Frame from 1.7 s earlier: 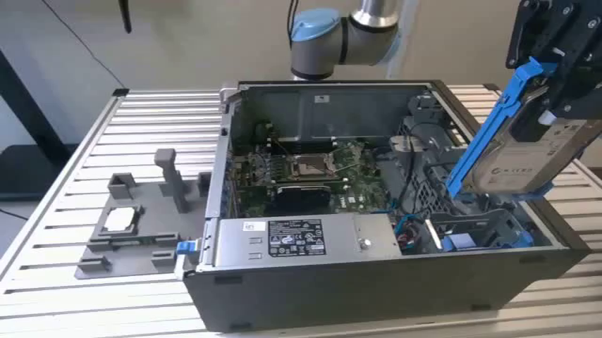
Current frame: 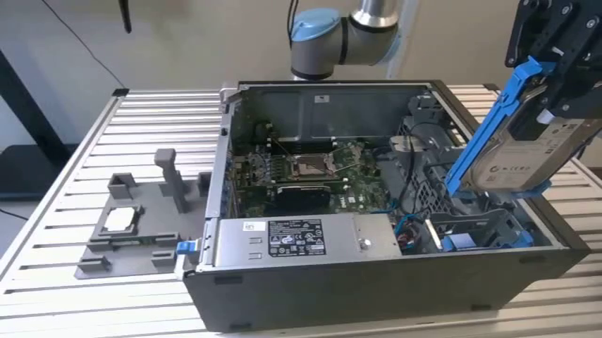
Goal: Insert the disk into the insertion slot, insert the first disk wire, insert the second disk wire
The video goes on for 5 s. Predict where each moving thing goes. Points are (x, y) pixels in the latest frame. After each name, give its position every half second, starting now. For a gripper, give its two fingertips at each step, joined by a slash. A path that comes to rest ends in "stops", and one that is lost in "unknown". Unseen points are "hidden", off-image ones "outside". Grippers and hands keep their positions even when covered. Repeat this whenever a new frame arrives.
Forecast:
hard disk in blue caddy: (534, 136) (534, 136) (534, 136) (533, 138) (529, 145) (526, 152) (523, 159) (521, 164) (520, 167) (517, 171) (514, 177)
gripper: (512, 119)/(525, 134) (512, 119)/(526, 134) (512, 119)/(526, 134) (511, 121)/(525, 135) (509, 127)/(522, 141) (508, 134)/(520, 148) (506, 141)/(519, 156) (506, 146)/(518, 161) (505, 150)/(517, 165) (504, 154)/(516, 169) (500, 160)/(511, 175)

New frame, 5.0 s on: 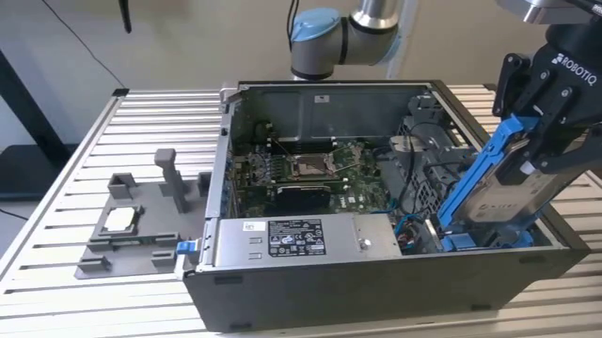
hard disk in blue caddy: (514, 177) (512, 179) (510, 181) (508, 184) (505, 186) (503, 187) (500, 189) (498, 192) (495, 193) (489, 203) (475, 224)
gripper: (500, 160)/(511, 175) (496, 166)/(508, 181) (494, 169)/(506, 184) (494, 169)/(505, 184) (491, 168)/(502, 183) (488, 170)/(499, 185) (488, 172)/(499, 186) (483, 174)/(493, 188) (478, 175)/(488, 189) stops

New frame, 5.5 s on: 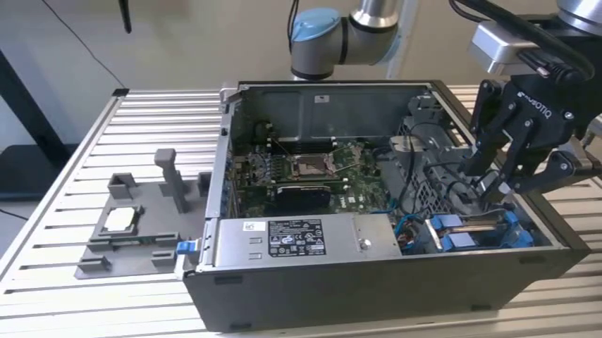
gripper: (475, 170)/(492, 193) (475, 170)/(492, 193) (476, 169)/(492, 192) (476, 168)/(493, 191) (476, 168)/(493, 191) (475, 167)/(492, 190) (471, 163)/(487, 185) (467, 156)/(482, 179) (466, 156)/(481, 178) (463, 151)/(477, 173) (461, 148)/(475, 169)

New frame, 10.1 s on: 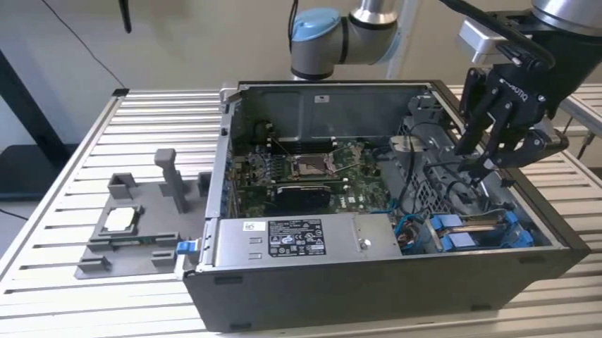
gripper: (463, 151)/(478, 171) (466, 155)/(474, 167) (467, 157)/(473, 165) (467, 157)/(473, 165) (467, 157)/(472, 165) (466, 158)/(470, 163) (466, 158)/(470, 163) (467, 158)/(470, 164) (471, 162)/(475, 167) (476, 170)/(480, 176) (481, 180)/(485, 185)

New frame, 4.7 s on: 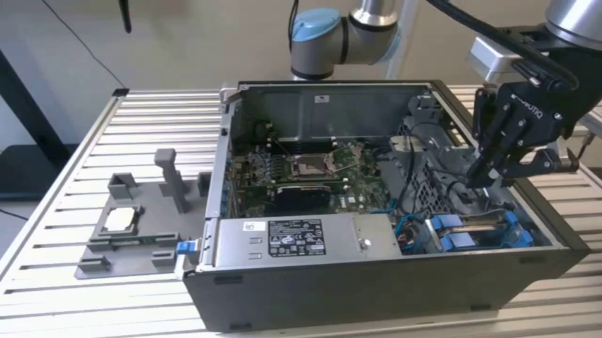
gripper: (478, 174)/(482, 180) (483, 183)/(487, 189) (485, 188)/(490, 194) (485, 188)/(490, 194) (486, 188)/(490, 194) (486, 188)/(490, 194) (486, 188)/(490, 194) (487, 191)/(491, 197) stops

